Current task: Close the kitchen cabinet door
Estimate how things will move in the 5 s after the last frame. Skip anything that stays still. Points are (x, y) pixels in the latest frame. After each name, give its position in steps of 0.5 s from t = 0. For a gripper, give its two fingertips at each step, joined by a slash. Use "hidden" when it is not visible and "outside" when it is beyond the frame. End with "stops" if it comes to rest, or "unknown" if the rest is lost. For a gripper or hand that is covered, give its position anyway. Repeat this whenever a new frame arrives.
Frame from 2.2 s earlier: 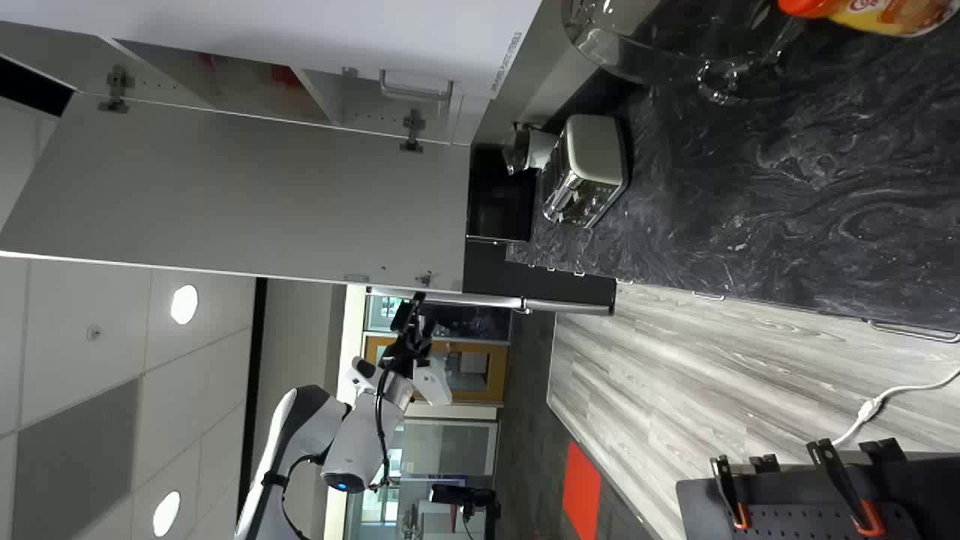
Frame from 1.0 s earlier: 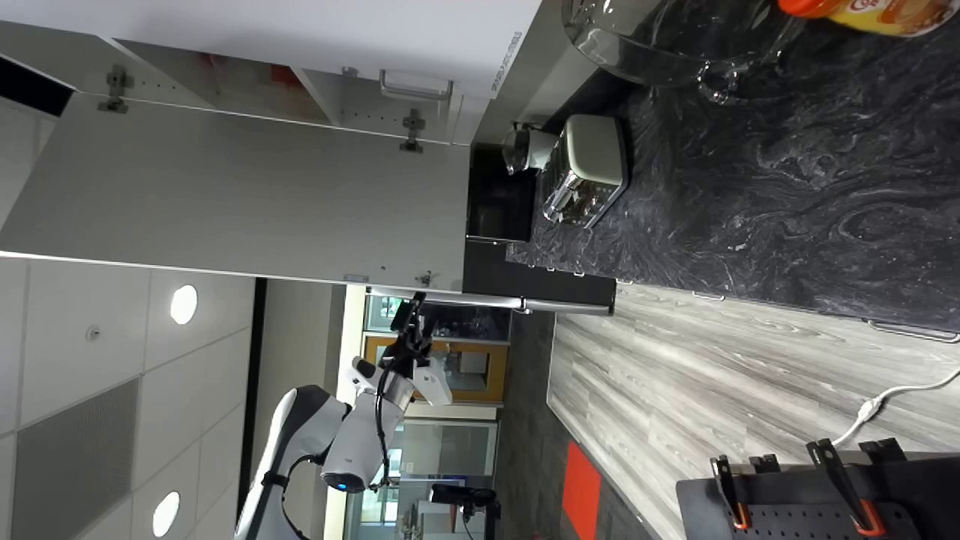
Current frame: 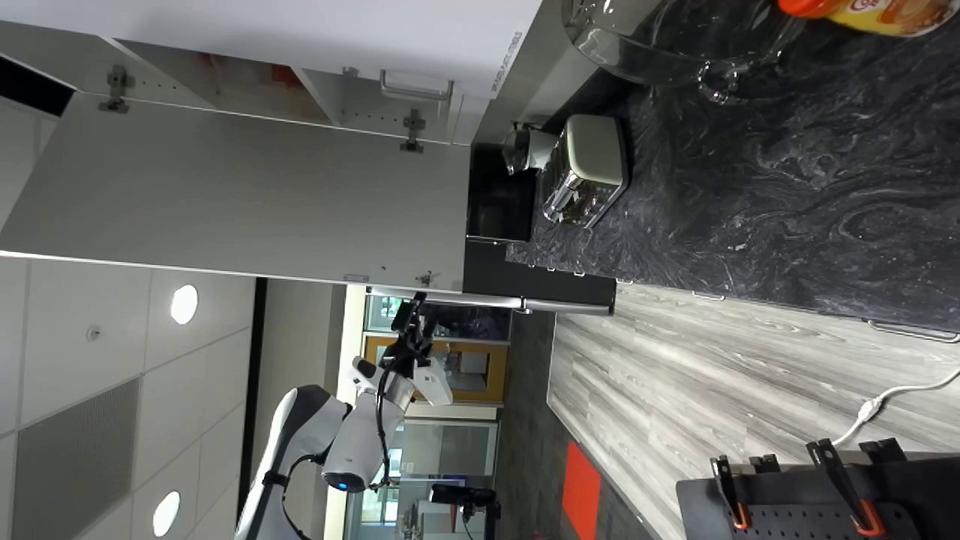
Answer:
gripper: (424, 294)/(435, 319) (430, 288)/(441, 312) (457, 306)/(464, 327) (449, 326)/(457, 348) (418, 338)/(429, 360) (400, 333)/(414, 354) (393, 327)/(409, 346) (395, 310)/(411, 329) (404, 297)/(411, 305) (408, 291)/(409, 291) (403, 280)/(403, 281)

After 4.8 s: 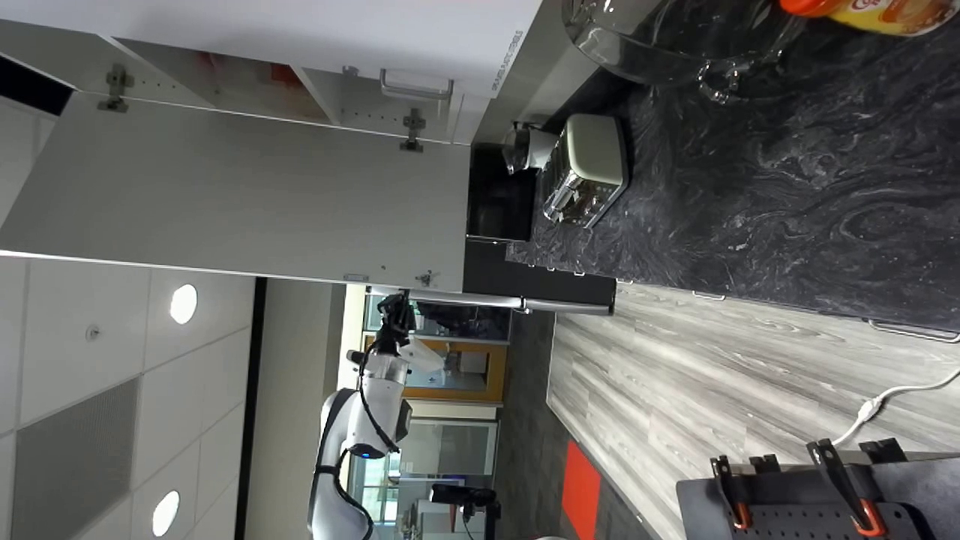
white cabinet door: (252, 195) (249, 191) (247, 181) (246, 168) (246, 150) (245, 129) (244, 107) (243, 97) (243, 121) (242, 118) (242, 110)
gripper: (406, 284)/(406, 284) (399, 275)/(399, 275) (404, 254)/(404, 254) (404, 235)/(404, 235) (403, 204)/(403, 204) (402, 172)/(402, 172) (403, 135)/(404, 135) (405, 110)/(406, 110) (401, 156)/(401, 156) (381, 233)/(381, 234) (377, 273)/(379, 274)

